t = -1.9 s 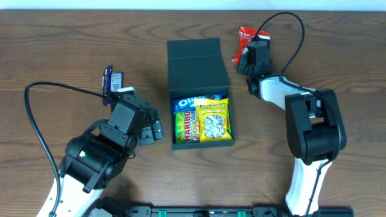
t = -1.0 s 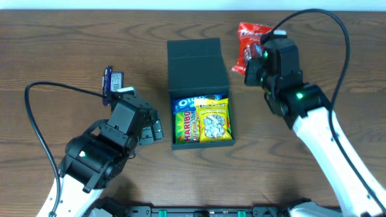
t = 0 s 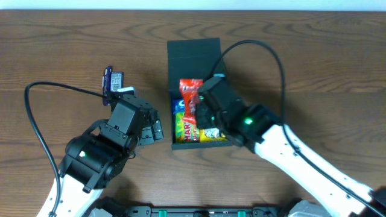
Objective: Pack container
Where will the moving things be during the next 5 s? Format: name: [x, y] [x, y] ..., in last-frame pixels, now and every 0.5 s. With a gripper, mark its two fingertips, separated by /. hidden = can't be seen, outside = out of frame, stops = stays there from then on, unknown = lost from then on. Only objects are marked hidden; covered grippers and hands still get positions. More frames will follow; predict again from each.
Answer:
red candy bag: [195, 102] [189, 119] [188, 125] stops
left gripper: [159, 129]/[129, 136] [159, 129]/[129, 136] [159, 129]/[129, 136] [159, 129]/[129, 136] [159, 129]/[129, 136] [159, 129]/[129, 136] [159, 129]/[129, 136] [159, 129]/[129, 136] [159, 129]/[129, 136] [157, 127]/[127, 134] [146, 116]/[117, 123]
right gripper: [198, 116]/[201, 113] [187, 125]/[191, 123] [186, 127]/[191, 125] [187, 128]/[192, 125] [188, 129]/[194, 125] [190, 134]/[204, 127] [191, 135]/[207, 127] [199, 130]/[220, 124] [219, 130]/[245, 126] [235, 132]/[265, 131] [237, 131]/[267, 131]

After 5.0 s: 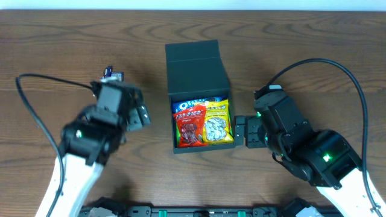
left gripper: [146, 116]/[117, 123] [134, 105]/[110, 110] [122, 94]/[102, 98] [112, 86]/[97, 88] [112, 86]/[98, 88] [112, 86]/[100, 88] [113, 87]/[103, 89] [113, 87]/[104, 89] stops

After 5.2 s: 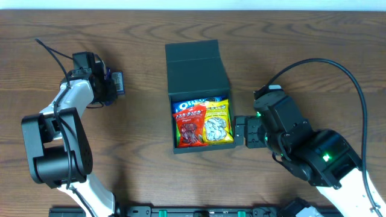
dark purple snack bar: [108, 86] [106, 86] [110, 71] [161, 87] [201, 101] [194, 106] [196, 108] stops
left gripper: [111, 88]/[106, 89] [109, 88]/[104, 89] [113, 74]/[107, 75] [159, 91]/[155, 88] [194, 105]/[192, 100] [188, 107]/[184, 101] [166, 95]/[152, 91] [145, 82]/[121, 81] [136, 77]/[109, 77] stops

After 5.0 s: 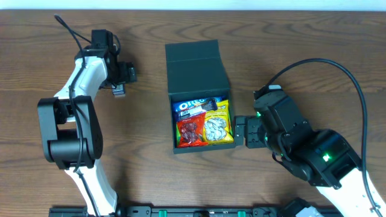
small blue pack with white label: [118, 84] [118, 84] [118, 84] [118, 88] [125, 84] [164, 86] [179, 96] [188, 102] stops
left gripper: [133, 75]/[110, 78] [127, 79]/[110, 81] [125, 83]/[112, 84] [124, 86]/[112, 87] [131, 83]/[119, 84] [167, 95]/[157, 88] [181, 105]/[174, 93] [185, 108]/[179, 94] [179, 101]/[173, 90] [179, 94]/[176, 87] [176, 86]/[174, 82]
right gripper: [237, 131]/[267, 131] [237, 131]/[267, 131] [237, 131]/[267, 131] [237, 131]/[267, 131] [237, 131]/[267, 131] [237, 131]/[267, 131] [237, 131]/[267, 131] [237, 131]/[267, 131] [237, 130]/[267, 130] [237, 127]/[266, 127] [239, 119]/[266, 119]

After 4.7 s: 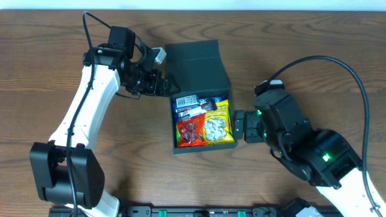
dark green box with hinged lid: [200, 97] [200, 97] [200, 97] [200, 97] [200, 97] [200, 97] [200, 97] [201, 96] [201, 91] [202, 97] [203, 111]
left gripper: [179, 92]/[176, 85] [174, 83]/[173, 80] [159, 70]/[159, 68] [160, 77]/[159, 74] [163, 77]/[162, 75] [165, 78]/[165, 75] [168, 78]/[167, 76] [170, 78]/[169, 76] [169, 67]/[169, 64] [168, 67]/[168, 65] [166, 76]/[165, 74]
right gripper: [236, 125]/[266, 125] [241, 115]/[266, 114] [235, 87]/[251, 87] [237, 76]/[241, 74] [232, 78]/[234, 76] [227, 80]/[228, 77] [229, 77]/[229, 74] [230, 74]/[230, 71] [231, 72]/[231, 69] [229, 74]/[229, 72] [225, 79]/[226, 76]

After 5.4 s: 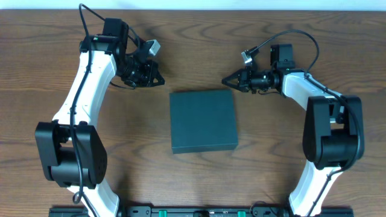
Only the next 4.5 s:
left gripper: [164, 83]/[163, 81] [155, 90]/[154, 87] [146, 110]/[145, 108] [142, 130]/[137, 125] [149, 133]/[124, 122] [151, 134]/[117, 120] [148, 133]/[112, 122] [140, 136]/[103, 132] [134, 140]/[96, 141] [136, 144]/[98, 145]
right gripper: [222, 82]/[223, 80] [240, 82]/[241, 80] [257, 100]/[259, 98] [266, 127]/[272, 124] [258, 134]/[282, 126] [255, 137]/[286, 127] stops

